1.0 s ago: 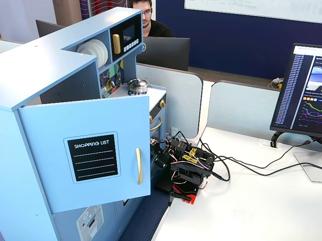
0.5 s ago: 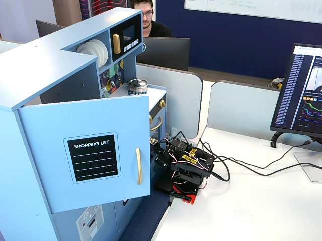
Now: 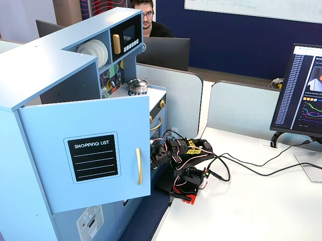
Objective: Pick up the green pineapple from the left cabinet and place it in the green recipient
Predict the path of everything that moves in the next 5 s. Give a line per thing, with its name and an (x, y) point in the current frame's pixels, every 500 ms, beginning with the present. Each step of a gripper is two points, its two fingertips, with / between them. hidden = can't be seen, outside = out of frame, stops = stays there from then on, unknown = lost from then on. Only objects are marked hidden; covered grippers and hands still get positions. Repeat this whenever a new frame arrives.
green toy pineapple: hidden hidden hidden hidden hidden hidden hidden (127, 99) (115, 93) hidden hidden
black robot gripper: (132, 166)/(134, 162) (120, 160)/(122, 150) (108, 159)/(110, 148) (96, 159)/(98, 146) (87, 156)/(89, 144) (86, 155)/(87, 148) (101, 134)/(104, 128) (117, 113)/(121, 108) (111, 98)/(116, 93) (102, 95)/(106, 89) (109, 99)/(111, 94)

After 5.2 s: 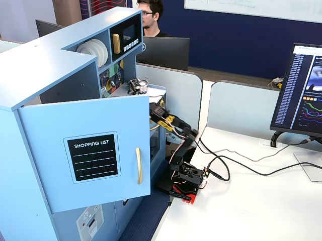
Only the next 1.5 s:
black robot gripper: (113, 101)/(116, 98) (128, 139)/(130, 136) (138, 164)/(139, 162) (139, 167)/(140, 165)

